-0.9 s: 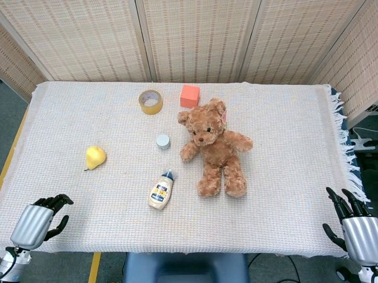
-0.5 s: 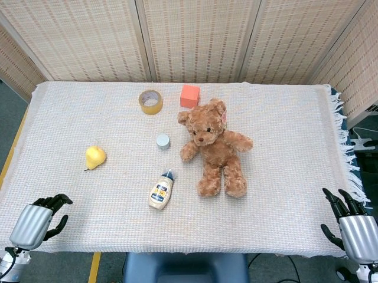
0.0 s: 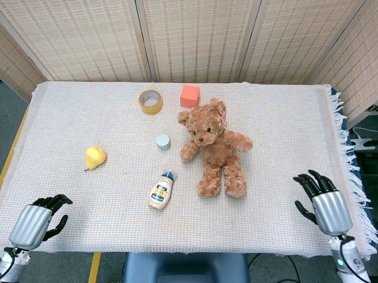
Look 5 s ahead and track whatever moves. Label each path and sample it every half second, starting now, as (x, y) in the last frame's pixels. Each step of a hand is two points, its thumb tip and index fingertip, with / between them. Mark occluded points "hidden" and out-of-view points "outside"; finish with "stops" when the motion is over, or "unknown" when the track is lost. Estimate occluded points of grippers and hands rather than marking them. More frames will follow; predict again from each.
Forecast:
brown teddy bear: (216, 147) (216, 147) (216, 147) (216, 147) (216, 147) (216, 147) (219, 147) (221, 148) (223, 148) stops
right hand: (297, 202)/(294, 178) (263, 181)/(256, 160) (247, 167)/(240, 149) (246, 156)/(241, 136) (245, 154)/(240, 135) (245, 154)/(240, 136) (249, 151)/(246, 135) (253, 152)/(250, 136) (254, 152)/(251, 136) (254, 150)/(252, 134) (253, 154)/(251, 139)

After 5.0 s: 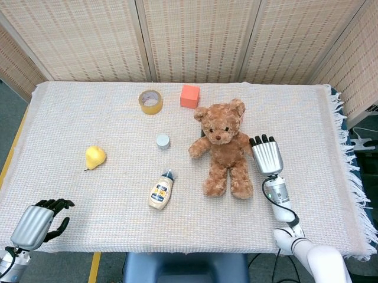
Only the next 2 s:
right hand: (253, 154)/(251, 139) (254, 149)/(251, 133) (256, 151)/(253, 136) (257, 152)/(254, 131) (256, 161)/(252, 130)

